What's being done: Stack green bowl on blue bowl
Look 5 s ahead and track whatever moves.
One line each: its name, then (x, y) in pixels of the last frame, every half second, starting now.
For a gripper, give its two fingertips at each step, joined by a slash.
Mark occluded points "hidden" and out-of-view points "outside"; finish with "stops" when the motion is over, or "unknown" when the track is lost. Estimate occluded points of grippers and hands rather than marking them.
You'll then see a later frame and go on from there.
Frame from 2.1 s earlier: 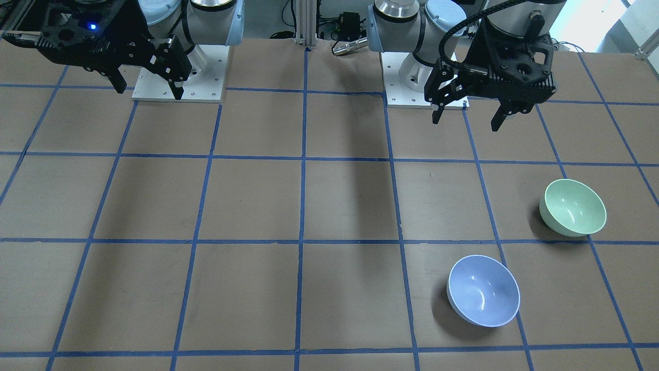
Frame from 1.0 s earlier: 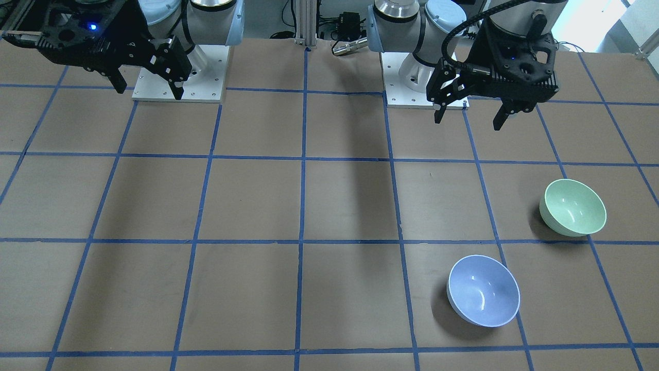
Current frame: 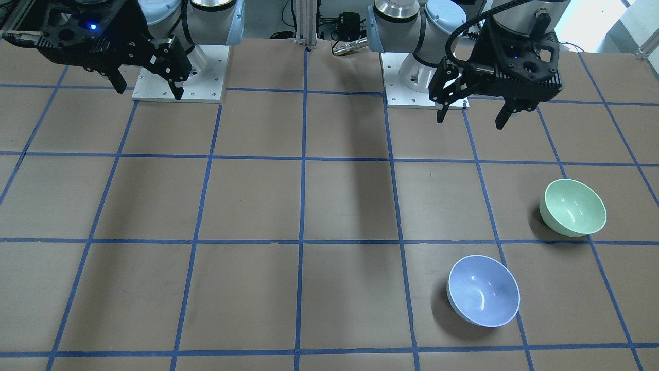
right gripper: (440, 122)/(499, 129) (442, 123)/(502, 131) (488, 138)/(543, 140) (534, 154)/(583, 152) (555, 169)/(600, 171) (576, 185)/(616, 189) (593, 199)/(629, 205) (585, 201)/(616, 208) (577, 202)/(603, 210) (571, 203)/(594, 211) (569, 204)/(590, 211)

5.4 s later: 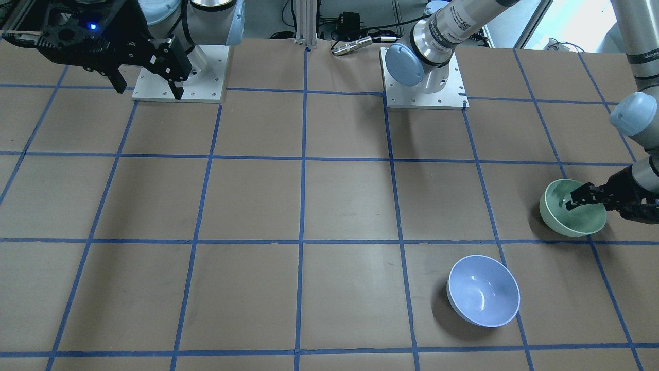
green bowl: (573, 208) (573, 204) (573, 204) (571, 206) (569, 208) (570, 206) (567, 211) (562, 221) (555, 232) (538, 251) (520, 270)
right gripper: (567, 205)/(587, 211) (574, 208)/(583, 213) (576, 209)/(584, 214) (578, 210)/(585, 215) (581, 212)/(587, 216) (582, 209)/(589, 213) (579, 214)/(585, 218) (573, 223)/(580, 228) (566, 234)/(573, 239) (549, 252)/(556, 257) (533, 269)/(539, 275)

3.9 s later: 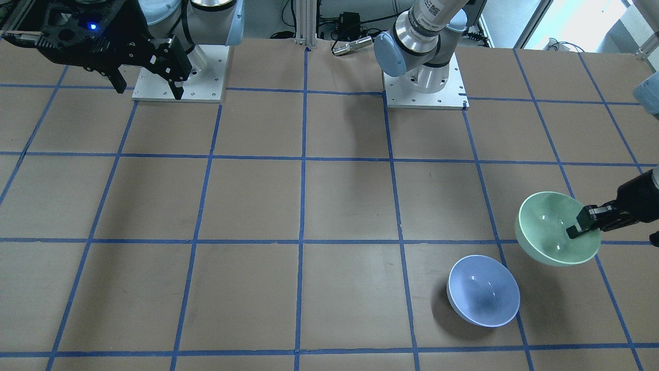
green bowl: (558, 229) (541, 248) (523, 266) (509, 282) (506, 286) (503, 289) (501, 291) (500, 288) (499, 285) (496, 285) (492, 286)
right gripper: (568, 231)/(576, 236) (552, 249)/(559, 254) (536, 266)/(542, 271) (523, 281)/(529, 286) (520, 285)/(526, 290) (517, 288)/(524, 294) (516, 289)/(522, 294) (515, 286)/(522, 291) (515, 283)/(521, 288) (511, 269)/(526, 277) (504, 249)/(534, 261)

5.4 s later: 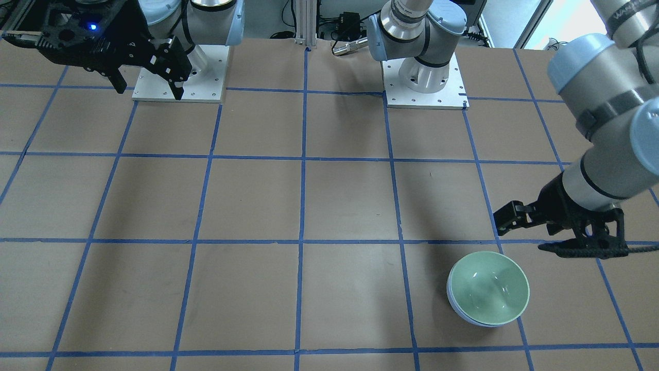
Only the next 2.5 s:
right gripper: (498, 231)/(542, 247) (453, 188)/(504, 198) (420, 155)/(477, 162) (414, 145)/(471, 152) (408, 134)/(466, 142) (404, 126)/(461, 134)

